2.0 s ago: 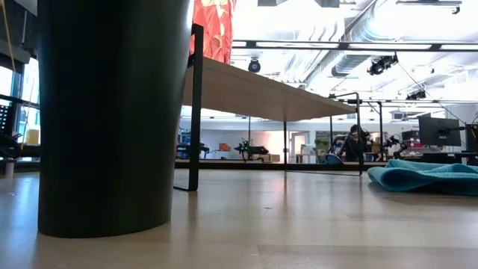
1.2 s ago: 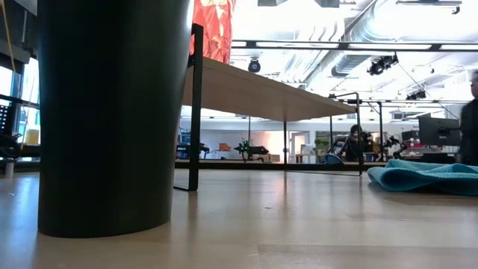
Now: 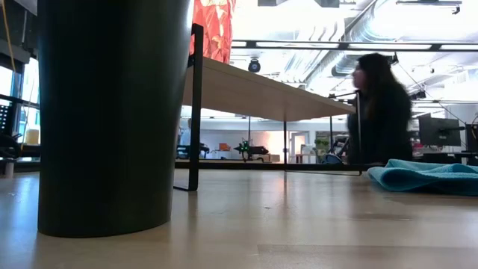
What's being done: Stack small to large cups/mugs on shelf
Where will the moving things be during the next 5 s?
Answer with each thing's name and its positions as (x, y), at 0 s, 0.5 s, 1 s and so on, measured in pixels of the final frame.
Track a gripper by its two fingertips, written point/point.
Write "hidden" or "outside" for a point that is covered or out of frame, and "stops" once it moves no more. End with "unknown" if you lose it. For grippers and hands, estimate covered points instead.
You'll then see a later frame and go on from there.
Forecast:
dark green cup: (111, 105) (105, 71) (140, 22) hidden hidden hidden hidden (257, 3) (259, 19) (260, 31) (268, 37)
robot's left gripper: (128, 11)/outside outside outside outside outside outside outside outside (248, 7)/(248, 7) (247, 10)/(247, 10) (262, 12)/(262, 12)

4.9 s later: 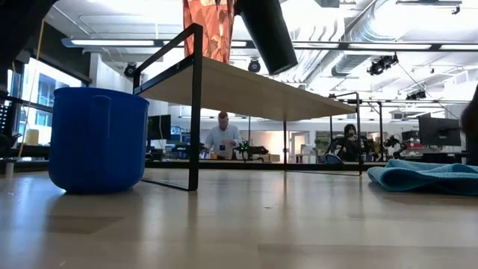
dark green cup: (267, 35) (268, 42) (261, 47) (255, 49) (253, 49) (254, 49) (255, 49) (255, 51) (259, 51) stops
robot's left gripper: (261, 9)/(261, 9) (264, 19)/(264, 19) (254, 26)/(254, 26) (250, 28)/(250, 28) (250, 28)/(250, 28) (250, 28)/(250, 28) stops

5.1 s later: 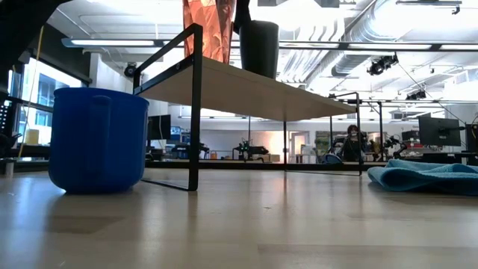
robot's left gripper: (251, 30)/(253, 27) outside outside outside outside outside outside outside outside outside outside
robot's right gripper: outside outside outside outside (284, 10)/(289, 29) (160, 14)/(178, 41) (129, 83)/(148, 102) (129, 85)/(147, 102) (131, 85)/(149, 100) (132, 75)/(150, 90) (112, 93)/(131, 109)

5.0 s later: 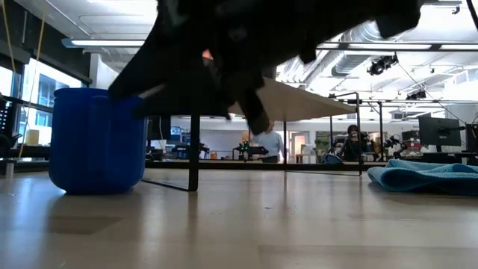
blue mug: (99, 140) (91, 140) (84, 139) (79, 139) stops
robot's right gripper: (112, 93)/(131, 109) (18, 131)/(50, 143) (11, 118)/(45, 133) outside/(33, 97) outside/(30, 72) outside (59, 26)/(75, 41) (50, 24)/(65, 37) (58, 18)/(75, 33) (81, 29)/(98, 45) (86, 34)/(120, 70)

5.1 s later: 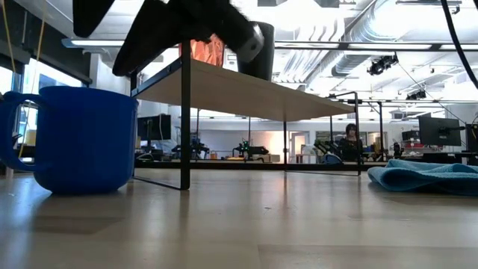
blue mug: (79, 139) (79, 139) (79, 139) (79, 139) (79, 139) (79, 139) (95, 138) (90, 137) (46, 100) (151, 64) (257, 27)
robot's right gripper: (88, 38)/(120, 72) (103, 61)/(128, 87) (109, 70)/(134, 94) (113, 76)/(139, 100) (115, 87)/(141, 109) (115, 95)/(141, 117) (107, 92)/(137, 116) (106, 94)/(128, 111) (125, 87)/(126, 87) (170, 46)/(170, 46) outside

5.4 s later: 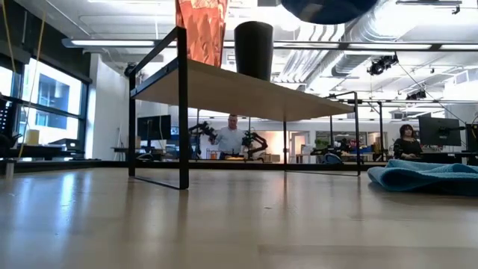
blue mug: (334, 0) (347, 5) (355, 11) (364, 16) (347, 41) (331, 55) (318, 59) (305, 63) (298, 67) (296, 71) (295, 70)
robot's right gripper: outside outside outside (381, 13)/(381, 13) (367, 34)/(367, 34) (333, 53)/(333, 53) (306, 54)/(306, 54) (312, 57)/(312, 57) (310, 56)/(310, 56) (307, 65)/(307, 65) (306, 65)/(306, 65)

